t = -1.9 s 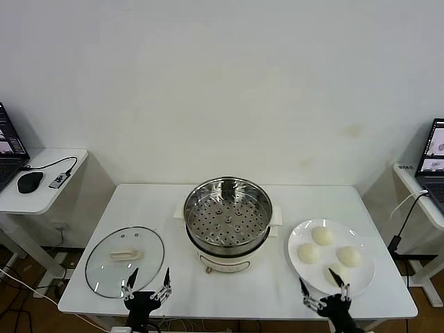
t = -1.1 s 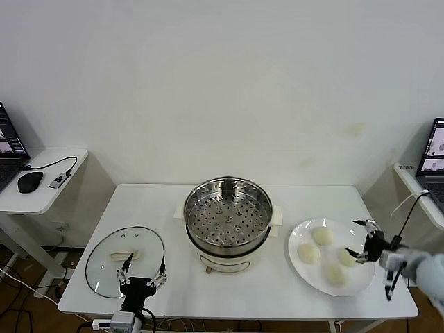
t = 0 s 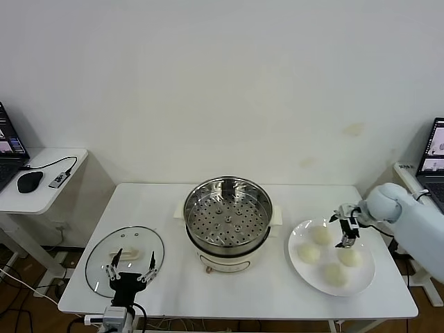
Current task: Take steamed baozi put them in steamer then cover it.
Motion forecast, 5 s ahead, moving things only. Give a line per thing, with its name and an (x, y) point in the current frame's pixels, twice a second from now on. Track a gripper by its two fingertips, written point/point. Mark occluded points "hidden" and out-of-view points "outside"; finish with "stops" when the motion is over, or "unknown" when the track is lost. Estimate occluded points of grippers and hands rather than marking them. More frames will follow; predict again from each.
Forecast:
white baozi: (323, 236) (323, 236) (323, 236) (324, 219) (306, 203) (261, 192) (227, 190) (224, 197) stops
robot's left gripper: (122, 251)/(154, 254) (121, 250)/(152, 253) (120, 249)/(151, 252) (120, 249)/(152, 252) (124, 254)/(154, 254) (123, 255)/(153, 253) (123, 253)/(153, 251) (122, 251)/(152, 250) (121, 249)/(151, 247) (122, 245)/(153, 245) (118, 243)/(150, 244)
robot's right gripper: (331, 225)/(336, 249) (325, 228)/(330, 249) (326, 230)/(329, 246) (330, 220)/(333, 234) (305, 177)/(309, 192) (248, 171)/(256, 185) (221, 189)/(234, 198) (219, 197)/(235, 203) (218, 185)/(241, 196) (266, 175)/(281, 198) (313, 213)/(322, 239)

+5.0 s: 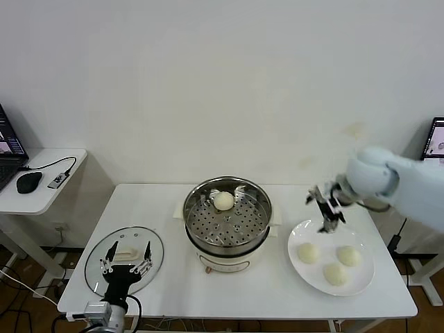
white baozi: (309, 253) (309, 253) (309, 253) (309, 253) (310, 248) (303, 218) (265, 195) (225, 194) (215, 204) (205, 214) (203, 217)
robot's right gripper: (313, 213)/(322, 239) (324, 238)/(331, 265) (318, 243)/(325, 267) (309, 244)/(314, 266) (309, 244)/(312, 259) (308, 209)/(311, 226) (260, 181)/(262, 198) (217, 193)/(218, 210) (207, 208)/(207, 225) (212, 201)/(214, 225) (271, 198)/(280, 224)

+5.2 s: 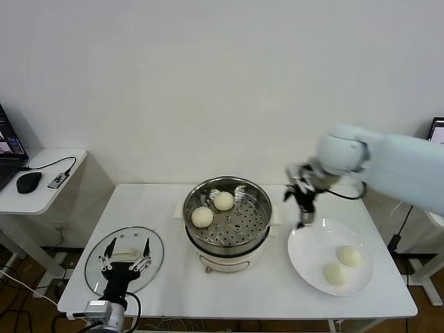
white baozi: (336, 274) (336, 274) (336, 274) (336, 274) (335, 269) (332, 247) (304, 236) (268, 230) (232, 224) (223, 227) (223, 232)
robot's right gripper: (293, 208)/(303, 234) (334, 244)/(344, 272) (344, 262)/(354, 290) (335, 261)/(344, 288) (334, 264)/(340, 284) (333, 247)/(338, 265) (301, 189)/(305, 206) (237, 189)/(247, 206) (217, 215)/(233, 227) (218, 230)/(236, 238) (220, 219)/(245, 231)

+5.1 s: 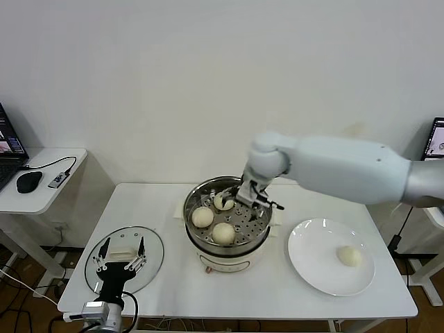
white baozi: (349, 256) (349, 256) (349, 256) (349, 256) (349, 256) (348, 249) (343, 233) (301, 203) (255, 190) (242, 206) (243, 214)
robot's left gripper: (110, 240)/(143, 239) (114, 238)/(147, 238) (118, 239)/(150, 241) (116, 242)/(148, 243) (116, 242)/(148, 243) (117, 242)/(149, 243) (117, 240)/(149, 242) (121, 239)/(153, 241) (120, 241)/(152, 242) stops
robot's right gripper: (228, 208)/(252, 223) (289, 190)/(301, 215) (338, 224)/(345, 251) (356, 240)/(362, 266) (354, 246)/(359, 270) (350, 248)/(353, 266) (347, 230)/(350, 246) (305, 188)/(307, 205) (259, 184)/(259, 201) (247, 201)/(247, 218) (248, 207)/(248, 225)

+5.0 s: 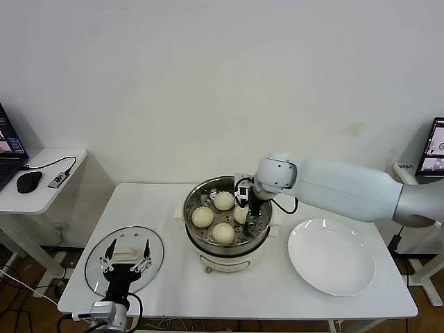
glass lid with cream handle: (124, 262) (124, 262) (124, 262) (124, 262) (124, 262) (124, 262) (124, 262) (124, 262) (123, 261) (114, 255) (107, 236)
robot's left gripper: (117, 241)/(148, 242) (116, 241)/(148, 241) (117, 242)/(148, 243) (107, 251)/(139, 255) (91, 253)/(111, 268) (109, 247)/(116, 265) (117, 234)/(121, 252) (120, 230)/(123, 247) (121, 237)/(123, 244) (116, 234)/(116, 236) (96, 213)/(97, 214)
robot's right gripper: (248, 207)/(248, 225) (249, 194)/(248, 219) (255, 181)/(244, 206) (290, 177)/(267, 195) (366, 202)/(334, 208) (415, 231)/(378, 230) (425, 245)/(387, 242) (423, 249)/(386, 246) (420, 249)/(382, 246) (417, 246)/(379, 244) (407, 245)/(370, 245)

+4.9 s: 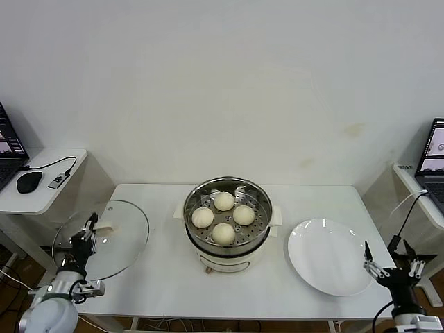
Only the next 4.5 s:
glass lid with cream handle: (101, 240) (132, 220) (164, 214) (197, 212) (224, 209) (226, 209) (228, 210) stops
robot's left gripper: (98, 218)/(99, 220) (114, 191)/(115, 193) (171, 182)/(171, 184) (210, 178)/(211, 180) (223, 180)/(223, 182) (226, 183)/(226, 185) (228, 183)/(228, 185) (229, 185)/(229, 187) (229, 186)/(229, 188) (229, 182)/(229, 189)
robot's right gripper: (410, 245)/(372, 244) (393, 246)/(357, 247) (380, 249)/(346, 250) (374, 250)/(341, 252) (373, 252)/(339, 254) (372, 252)/(339, 254) (371, 253)/(338, 255) stops

